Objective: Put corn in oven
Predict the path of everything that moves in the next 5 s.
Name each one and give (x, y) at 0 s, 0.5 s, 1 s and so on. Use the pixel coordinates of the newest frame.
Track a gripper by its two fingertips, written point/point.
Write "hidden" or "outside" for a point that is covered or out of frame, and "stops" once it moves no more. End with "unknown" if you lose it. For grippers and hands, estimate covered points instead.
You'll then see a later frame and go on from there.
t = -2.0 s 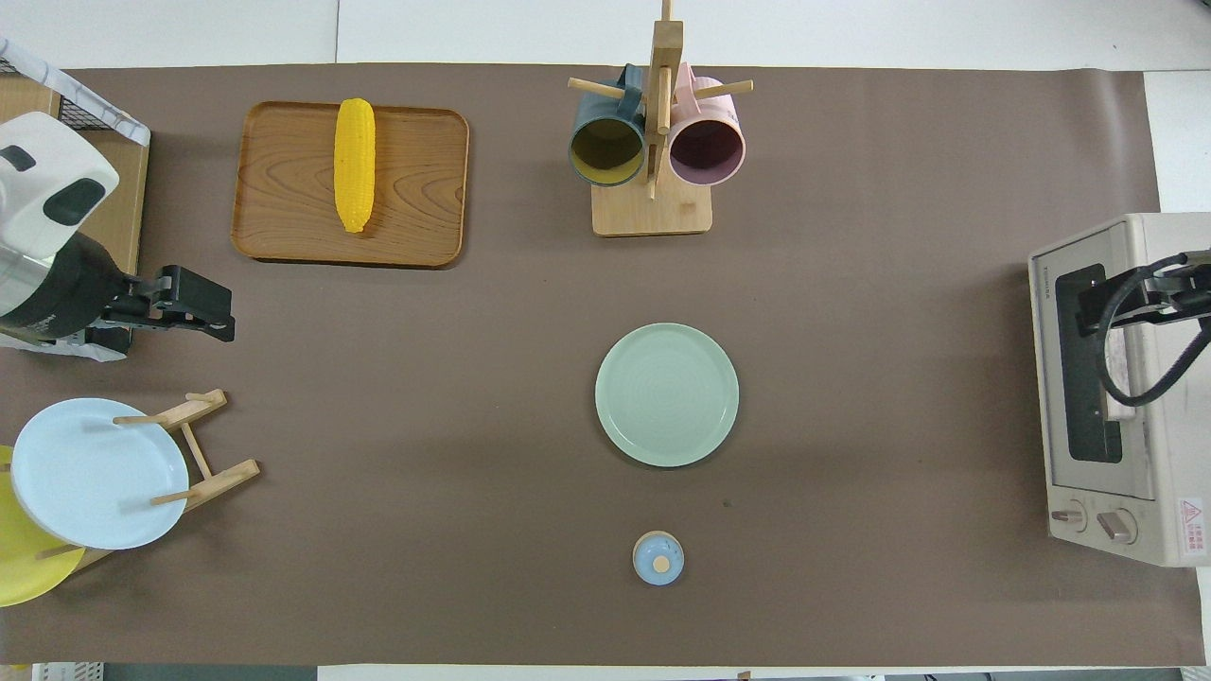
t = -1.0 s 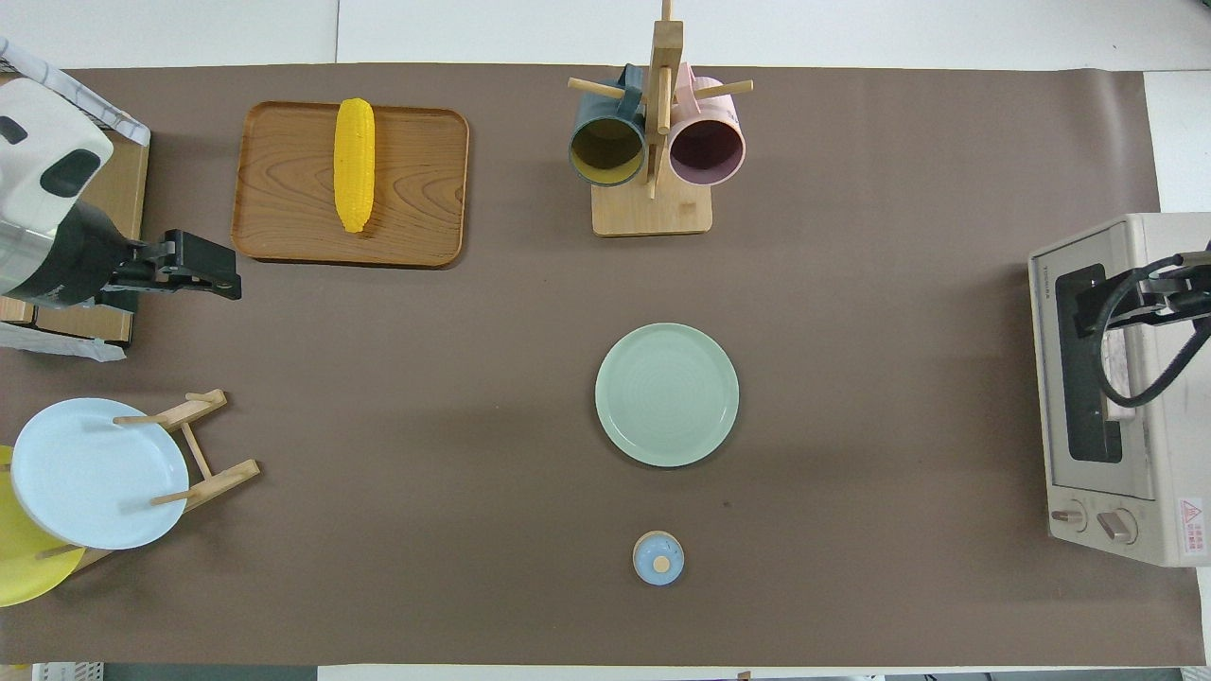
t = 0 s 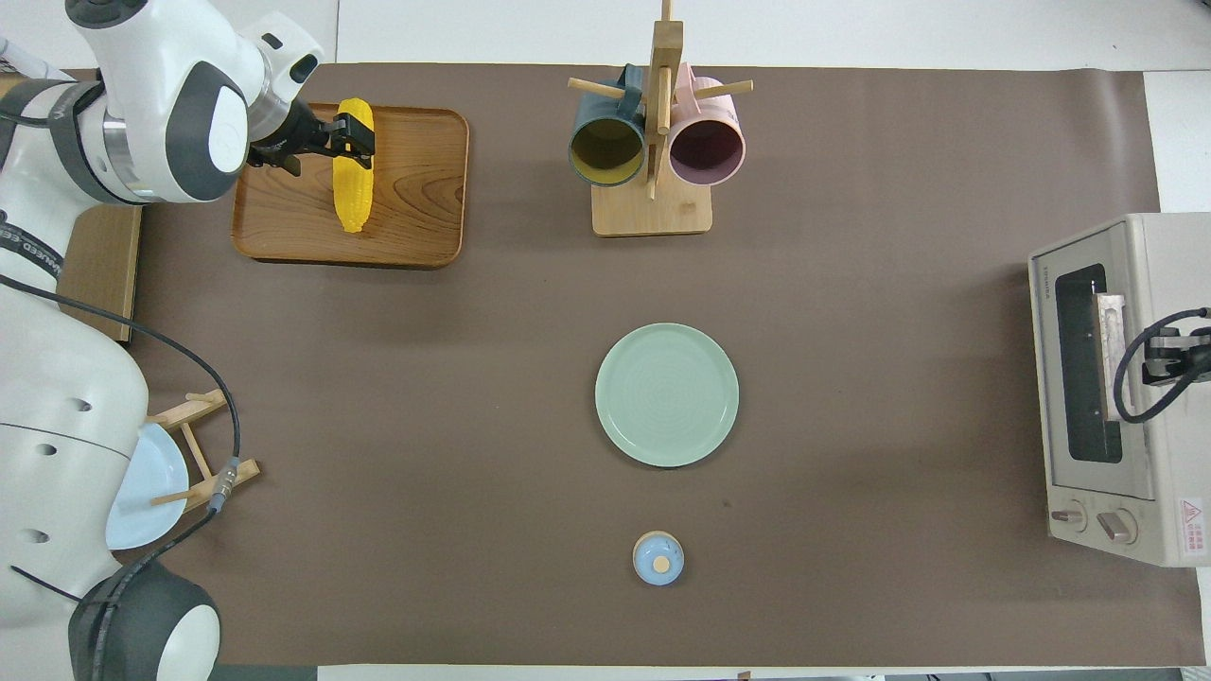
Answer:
yellow corn cob: (354, 165) (354, 165) (352, 166) (339, 151) (433, 255) (572, 378) (650, 407) (655, 404) stops
toaster oven door with glass window: (1092, 359) (1092, 359) (1092, 359) (1089, 359) (1035, 364) (993, 369) (983, 371) stops
robot's left gripper: (359, 154)/(293, 161) (383, 157)/(321, 162) (373, 158)/(332, 162) (359, 143)/(321, 148) (428, 227)/(385, 237) (594, 360)/(552, 366) (669, 396)/(630, 400) (676, 392)/(633, 397) (652, 355)/(582, 366) (484, 284)/(405, 300) (314, 260)/(228, 275)
robot's right gripper: (1156, 370)/(1155, 370) (1106, 382)/(1105, 382) (1125, 384)/(1124, 384) (1125, 385)/(1124, 385) (1001, 376)/(1000, 376) (923, 365)/(922, 365) (908, 368)/(907, 368) (855, 367)/(854, 368) (850, 357)/(804, 357) (793, 355)/(730, 355) (621, 388)/(550, 383)

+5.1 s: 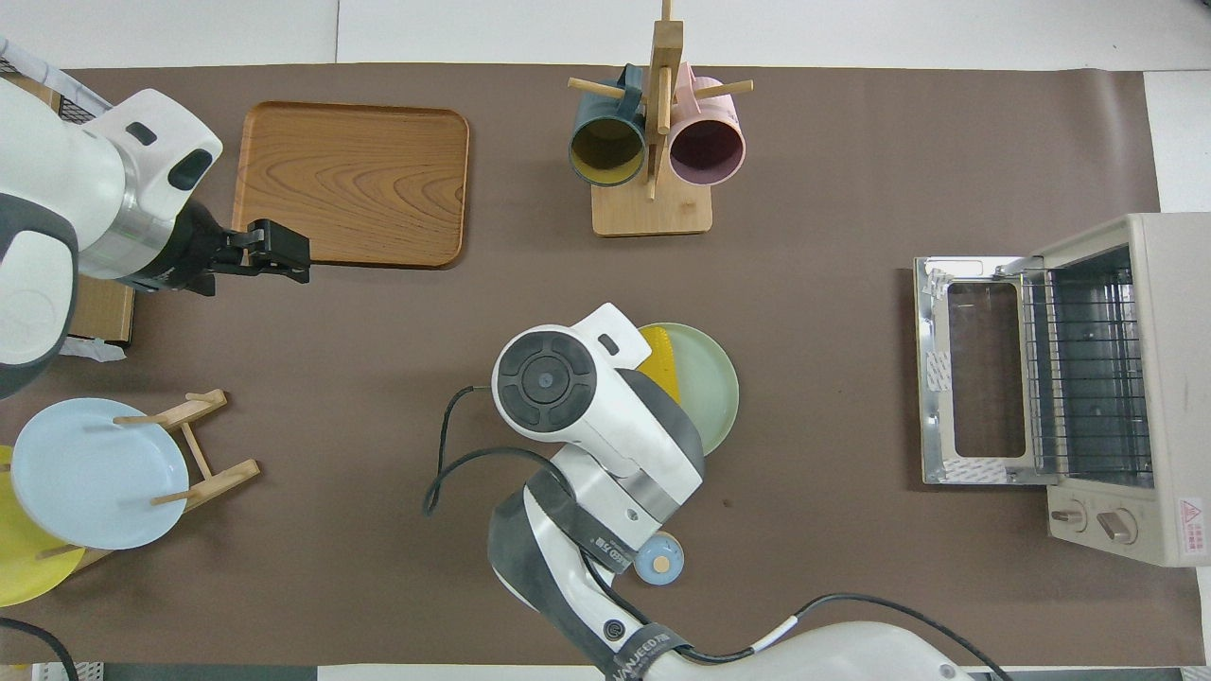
robot's left gripper: (291, 267)/(203, 280) (253, 323)/(156, 333) (242, 329)/(144, 340) (234, 310)/(134, 322) stops
robot's right gripper: (600, 394)/(536, 390) (598, 394)/(552, 393) (609, 405)/(575, 405) (616, 405)/(613, 405) (702, 371)/(700, 372) (859, 369)/(857, 369) (969, 369)/(967, 369) (997, 378)/(994, 379) (1026, 386)/(1024, 386) (1034, 387)/(1010, 393) (1026, 371)/(1000, 377)

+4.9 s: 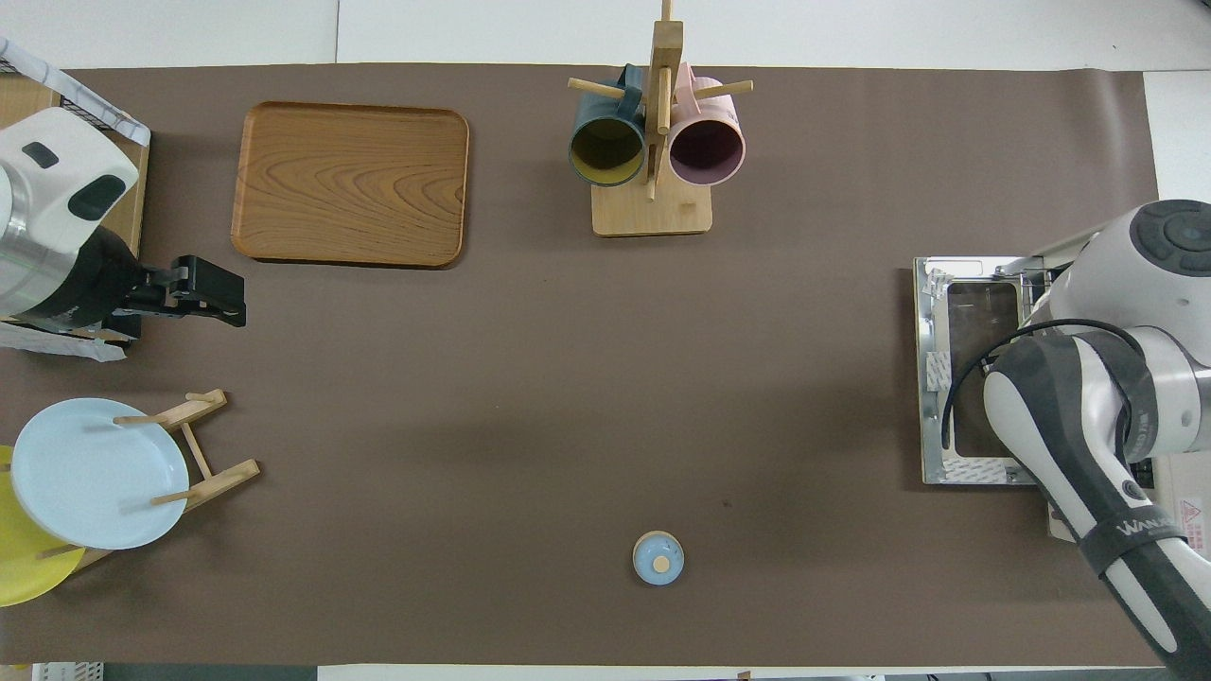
pale green plate: hidden hidden (1096, 375) (1096, 375) (1096, 375) (1096, 375) hidden (1132, 373) stops
toaster oven door with glass window: (982, 371) (982, 371) (982, 371) (982, 371) (983, 371) (1008, 368) (1078, 361) (1092, 359) stops
robot's right gripper: (1032, 377)/(1006, 383) (979, 349)/(960, 354) (899, 350)/(898, 350) (891, 365)/(891, 365) (908, 367)/(907, 367) (926, 364)/(925, 364) (1109, 354)/(1108, 354) (1123, 355)/(1123, 355) (1200, 337)/(1195, 338) outside/(1148, 342) (1207, 317)/(1100, 338)

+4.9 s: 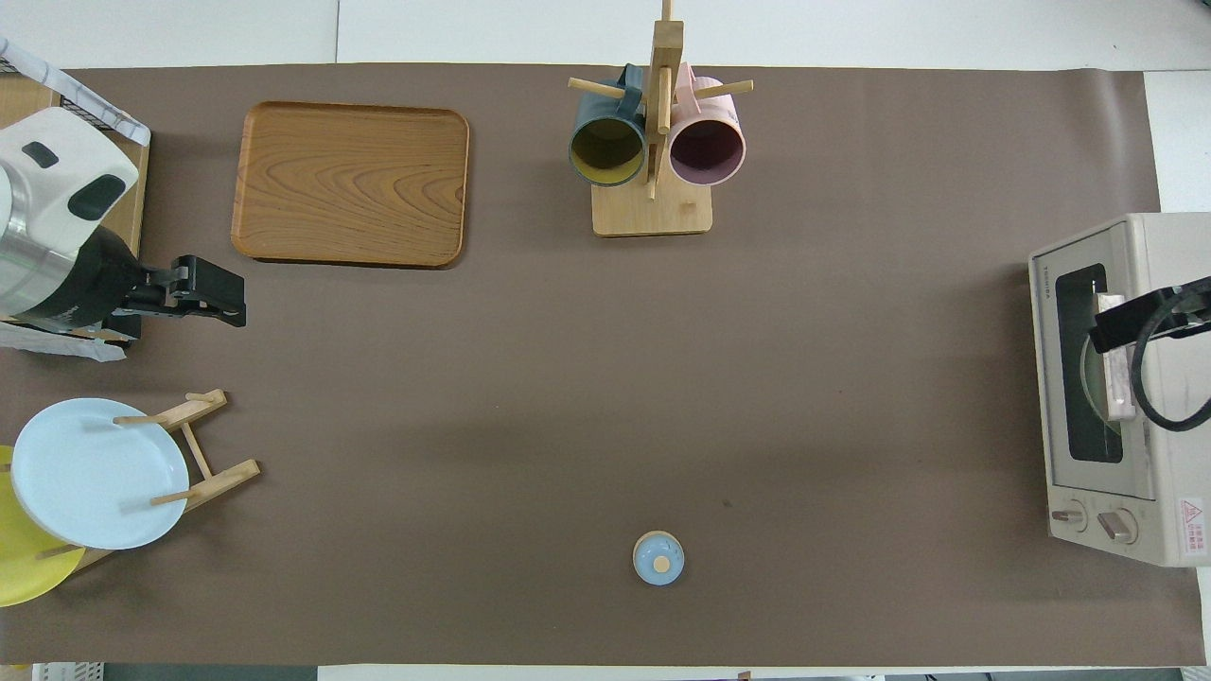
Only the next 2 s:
robot's right gripper: outside/(1105, 338) outside/(1112, 354) outside/(1106, 363) outside/(1112, 365) outside/(1104, 348)

